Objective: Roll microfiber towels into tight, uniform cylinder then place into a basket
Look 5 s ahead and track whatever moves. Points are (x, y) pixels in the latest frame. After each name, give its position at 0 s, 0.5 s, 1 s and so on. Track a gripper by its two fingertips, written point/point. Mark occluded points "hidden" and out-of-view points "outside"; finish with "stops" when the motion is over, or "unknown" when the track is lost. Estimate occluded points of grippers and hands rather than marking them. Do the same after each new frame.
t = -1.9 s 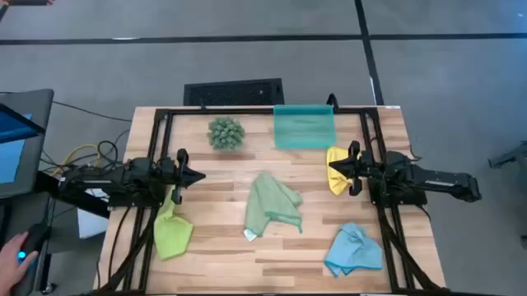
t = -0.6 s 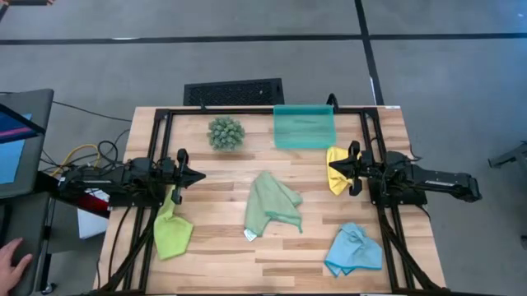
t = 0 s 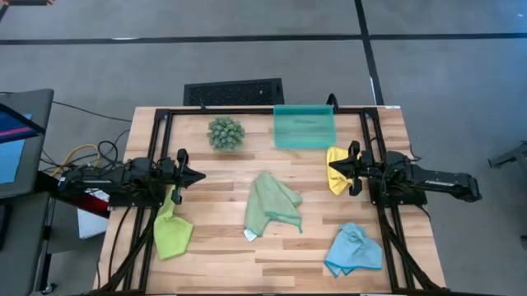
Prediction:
robot's right gripper: (329, 165)/(329, 164) (329, 165)/(329, 163) (330, 166)/(329, 165) (315, 188)/(314, 184) (304, 228)/(303, 218) (296, 221)/(297, 215) (296, 207)/(296, 206) (297, 223)/(299, 215) (290, 212)/(290, 212) (295, 224)/(295, 224) (296, 229)/(293, 221)

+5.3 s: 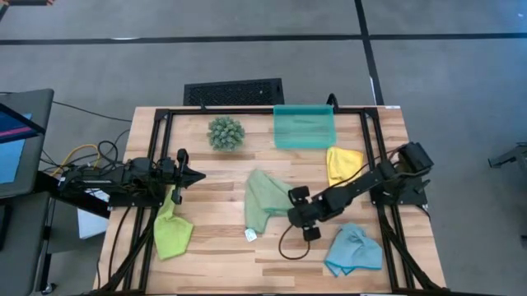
pale green microfiber towel: (268, 201) (268, 201) (290, 216) (314, 191) (245, 201) (269, 240) (276, 239) (277, 238) (277, 238) (284, 253) (291, 268)
robot's left gripper: (206, 176)/(206, 176) (206, 176)/(206, 176) (206, 176)/(206, 176) (206, 176)/(206, 176) (206, 176)/(206, 176) (206, 176)/(206, 176) (206, 176)/(206, 176) (206, 176)/(206, 176) (206, 176)/(206, 176) (206, 174)/(206, 174) (206, 165)/(206, 165)
robot's right gripper: (296, 219)/(294, 212) (292, 214)/(292, 213) (322, 177)/(322, 176) (292, 149)/(292, 148) (305, 175)/(304, 174) (279, 222)/(279, 220) (316, 176)/(318, 168) (315, 245)/(310, 232) (309, 255)/(306, 248) (306, 253)/(305, 253) (299, 240)/(299, 240)

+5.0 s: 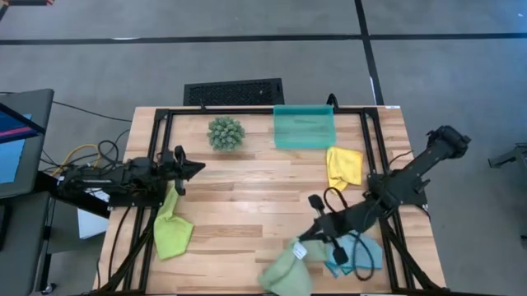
pale green microfiber towel: (291, 268) (290, 256) (291, 214) (291, 216) (282, 243) (279, 254) (282, 252) (282, 235) (291, 227) (289, 229) (282, 230)
robot's left gripper: (206, 165)/(206, 165) (212, 188)/(212, 188) (230, 206)/(230, 206) (252, 228)/(252, 228) (241, 205)/(241, 205) (236, 205)/(236, 205) (237, 222)/(237, 222) (250, 231)/(250, 231) (253, 210)/(256, 220) (248, 211)/(250, 221) (251, 222)/(251, 229)
robot's right gripper: (299, 240)/(299, 240) (288, 207)/(288, 206) (301, 170)/(303, 165) (296, 198)/(297, 187) (294, 243)/(291, 235) (285, 221)/(286, 211) (295, 209)/(296, 202) (294, 189)/(294, 188) (301, 195)/(301, 194) (300, 204)/(300, 203) (303, 219)/(303, 218)

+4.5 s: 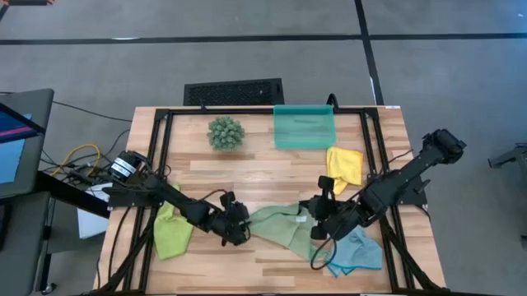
pale green microfiber towel: (289, 229) (282, 230) (276, 232) (269, 234) (275, 259) (274, 228) (274, 212) (275, 203) (276, 197) (272, 206) (268, 213)
robot's left gripper: (248, 211)/(250, 221) (251, 222)/(251, 229) (250, 208)/(250, 208) (230, 209)/(230, 209) (221, 233)/(221, 233) (223, 193)/(223, 193) (225, 168)/(225, 168) (225, 151)/(227, 154) (235, 180)/(238, 186) (235, 233)/(235, 237) (234, 207)/(235, 209)
robot's right gripper: (300, 204)/(300, 203) (303, 219)/(303, 218) (307, 220)/(307, 219) (312, 240)/(312, 239) (329, 252)/(329, 251) (312, 180)/(312, 179) (309, 166)/(309, 165) (314, 152)/(317, 149) (308, 175)/(312, 167) (298, 211)/(299, 203) (296, 219)/(296, 213)

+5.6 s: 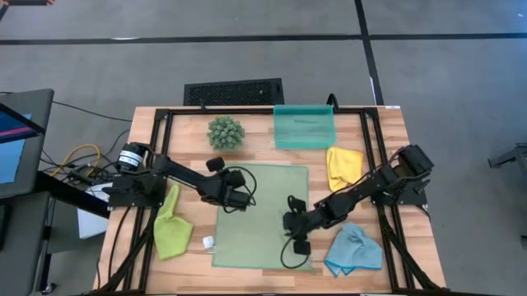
pale green microfiber towel: (263, 217) (263, 217) (263, 217) (263, 217) (263, 217) (263, 218) (266, 223) (269, 226) (269, 219) (269, 213) (270, 209)
robot's left gripper: (228, 173)/(228, 173) (225, 188)/(225, 188) (226, 232)/(226, 232) (225, 257)/(224, 262) (214, 264)/(213, 270) (215, 264)/(215, 266) (215, 265)/(215, 265) (222, 278)/(222, 278) (221, 228)/(221, 228) (217, 197)/(217, 197) (218, 189)/(218, 189)
robot's right gripper: (285, 235)/(284, 228) (296, 227)/(296, 221) (298, 239)/(297, 232) (304, 266)/(302, 258) (310, 273)/(307, 262) (313, 272)/(310, 266) (309, 271)/(307, 265) (314, 278)/(314, 275) (315, 229)/(316, 227) (311, 200)/(311, 199) (307, 190)/(308, 189)

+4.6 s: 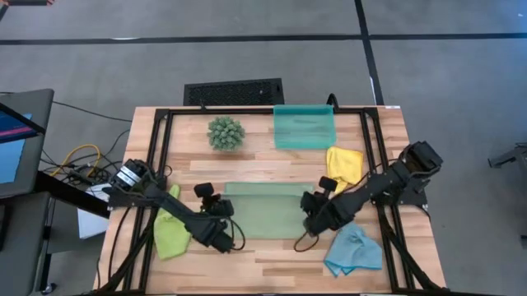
robot's left gripper: (217, 194)/(217, 194) (218, 188)/(218, 188) (218, 204)/(218, 204) (220, 209)/(220, 209) (214, 218)/(214, 218) (217, 214)/(217, 214) (221, 196)/(221, 196) (226, 193)/(226, 193) (223, 182)/(224, 187) (221, 188)/(221, 189) (223, 188)/(224, 188)
robot's right gripper: (310, 197)/(311, 196) (309, 192)/(309, 191) (316, 219)/(316, 218) (314, 214)/(314, 212) (310, 206)/(311, 205) (310, 206)/(311, 205) (312, 191)/(313, 189) (313, 191)/(314, 189) (315, 185)/(319, 177) (314, 190)/(315, 183) (314, 193)/(315, 187)

